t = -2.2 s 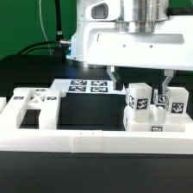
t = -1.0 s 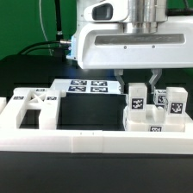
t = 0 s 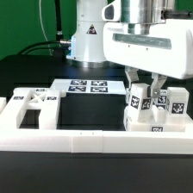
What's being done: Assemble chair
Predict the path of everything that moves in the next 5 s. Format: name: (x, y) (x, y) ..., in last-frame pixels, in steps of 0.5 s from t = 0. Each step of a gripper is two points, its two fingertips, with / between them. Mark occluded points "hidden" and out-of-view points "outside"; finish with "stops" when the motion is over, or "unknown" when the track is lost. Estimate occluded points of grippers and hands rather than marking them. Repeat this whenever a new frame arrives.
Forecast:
gripper: (138, 91)/(150, 95) (125, 90)/(156, 96) (120, 92)/(157, 95) (120, 95)/(156, 95) (121, 96)/(154, 95) (130, 96)/(145, 95) (131, 96)/(147, 97) (133, 95)/(148, 98) (135, 95)/(147, 98) (138, 95)/(144, 99) (130, 95)/(154, 101)

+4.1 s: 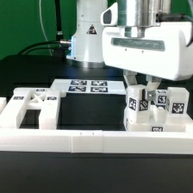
gripper: (136, 95)/(146, 98) (138, 95)/(145, 99) (129, 95)/(155, 101) (123, 95)/(158, 99) (120, 96)/(158, 98) (127, 97)/(150, 97) (130, 97)/(147, 97) (128, 95)/(143, 97) (130, 95)/(139, 98) (130, 95)/(136, 98) (121, 92)/(144, 99)

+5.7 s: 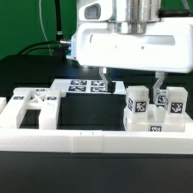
white chair leg: (138, 104) (138, 104) (138, 104) (137, 104) (136, 104) (138, 105) (138, 104) (136, 104) (133, 105) (129, 106) (129, 106)
white chair seat: (154, 120) (154, 120) (154, 120) (153, 120) (154, 120) (155, 120) (155, 120) (154, 120) (151, 121) (147, 122) (147, 122)
white chair leg: (176, 105) (176, 105) (176, 105) (175, 105) (175, 106) (177, 105) (177, 104) (175, 105) (172, 108) (168, 109) (168, 109)
gripper: (114, 92)/(150, 96) (115, 93)/(153, 95) (118, 94)/(155, 94) (125, 95)/(147, 95) (128, 94)/(144, 95) (130, 93)/(146, 96) (132, 92)/(141, 95) (133, 92)/(137, 95) (134, 92)/(132, 95) (133, 91)/(127, 97) (143, 68)/(136, 72)

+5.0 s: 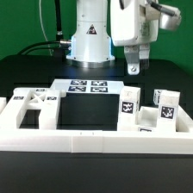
gripper: (143, 68)/(136, 72) (143, 69)/(137, 73) (139, 70)/(138, 74) (138, 74)/(147, 79) (133, 76)/(157, 80) (118, 80)/(151, 81) (115, 84)/(149, 85) (112, 88)/(146, 92) (111, 100)/(144, 104) (107, 110)/(139, 115) (108, 117)/(139, 123)

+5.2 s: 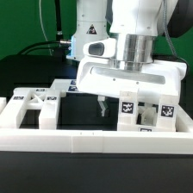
white chair leg: (128, 106) (123, 97) (117, 87) (111, 78) (94, 86) (83, 95) (83, 103) (83, 111) (82, 114) stops
white chair seat: (147, 122) (141, 113) (136, 103) (130, 94) (114, 95) (104, 96) stops
white chair leg: (167, 109) (162, 99) (157, 88) (152, 77) (132, 85) (119, 94) (117, 104) (115, 115) (114, 119) stops
gripper: (108, 117)/(139, 123) (115, 118)/(130, 121) (112, 104)/(127, 106) (103, 89)/(117, 91) (91, 79)/(105, 82) (85, 80)/(98, 84) (82, 72)/(95, 77) (78, 77)/(102, 87) (68, 78)/(97, 89) (57, 76)/(86, 87) (60, 84)/(90, 93)

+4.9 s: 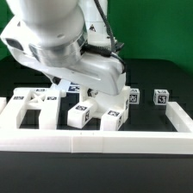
white chair leg: (82, 113) (82, 113) (82, 113) (82, 113) (82, 113) (82, 113) (82, 113) (82, 114) (83, 114) (85, 114) (86, 114)
white chair leg: (114, 119) (114, 119) (114, 119) (114, 119) (114, 119) (114, 119) (114, 119) (114, 119) (115, 119) (117, 119) (119, 119)
gripper: (59, 83)/(89, 93) (44, 78)/(77, 83) (40, 84)/(76, 87) (23, 86)/(60, 87) (24, 92)/(61, 91) (27, 100)/(62, 98) (30, 107)/(64, 105) (25, 110)/(59, 109) (26, 113)/(60, 112) (33, 118)/(67, 117) (32, 118)/(65, 117)

